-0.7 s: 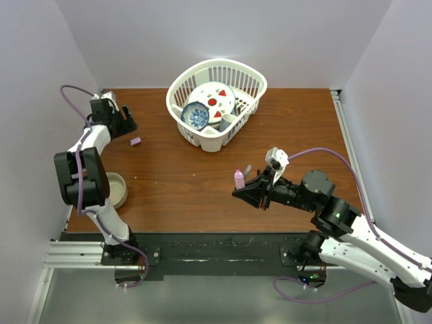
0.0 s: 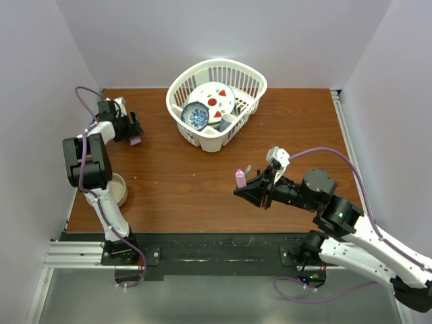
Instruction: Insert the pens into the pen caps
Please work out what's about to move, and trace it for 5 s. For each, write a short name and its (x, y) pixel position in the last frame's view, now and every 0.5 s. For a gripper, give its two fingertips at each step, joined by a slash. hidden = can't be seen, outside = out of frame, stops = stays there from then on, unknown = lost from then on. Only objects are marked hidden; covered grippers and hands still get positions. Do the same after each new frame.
pink highlighter cap: (135, 141) hidden (135, 142) (135, 142) (134, 142) (136, 143) (138, 149) (171, 128) (182, 139) (182, 140) (180, 142)
pink highlighter pen: (240, 180) (243, 181) (243, 182) (244, 183) (244, 184) (245, 183) (236, 176) (208, 167) (189, 162) (186, 159) (183, 157)
robot's left gripper: (128, 137)/(142, 133) (130, 142)/(143, 138) (125, 142)/(140, 139) (127, 143)/(139, 141) (132, 140)/(142, 140) (133, 140)/(140, 140) (136, 147)/(140, 147) (171, 125)/(175, 125) (180, 135)/(183, 134) (180, 137)/(183, 137) (179, 141)/(182, 140)
robot's right gripper: (235, 190)/(236, 188) (237, 191)/(238, 189) (237, 192)/(238, 190) (238, 194)/(239, 191) (239, 194)/(240, 192) (240, 193)/(241, 191) (234, 188)/(235, 186) (205, 180)/(207, 178) (187, 174)/(189, 173) (184, 172)/(186, 171) (180, 167)/(182, 166)

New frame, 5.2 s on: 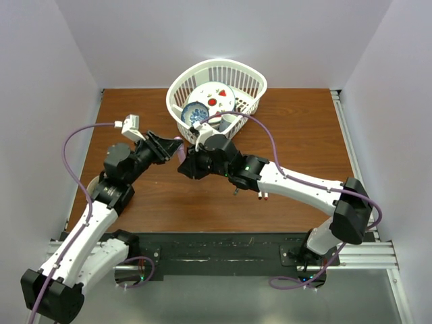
pink highlighter cap: (179, 143) (184, 131) (193, 141) (193, 149) (192, 154) (184, 158) (188, 151) (200, 157) (211, 173) (218, 175) (220, 175)
pink highlighter pen: (182, 157) (187, 145) (197, 157) (198, 164) (197, 170) (190, 173) (194, 167) (203, 172) (212, 186) (219, 188) (223, 188)
robot's left gripper: (179, 142)/(182, 142) (176, 147)/(186, 147) (184, 141)/(191, 154) (189, 138)/(193, 151) (195, 149)/(195, 151) (188, 157)/(188, 159) (183, 147)/(183, 149) (202, 141)/(204, 141) (210, 166)/(212, 166) (218, 170)/(220, 169) (215, 166)/(223, 166)
robot's right gripper: (181, 167)/(183, 166) (183, 154)/(185, 153) (192, 168)/(194, 166) (194, 180)/(195, 178) (193, 183)/(193, 181) (188, 184)/(188, 182) (185, 177)/(186, 175) (222, 199)/(231, 182) (236, 190)/(253, 180) (236, 188)/(255, 179) (238, 185)/(258, 176)

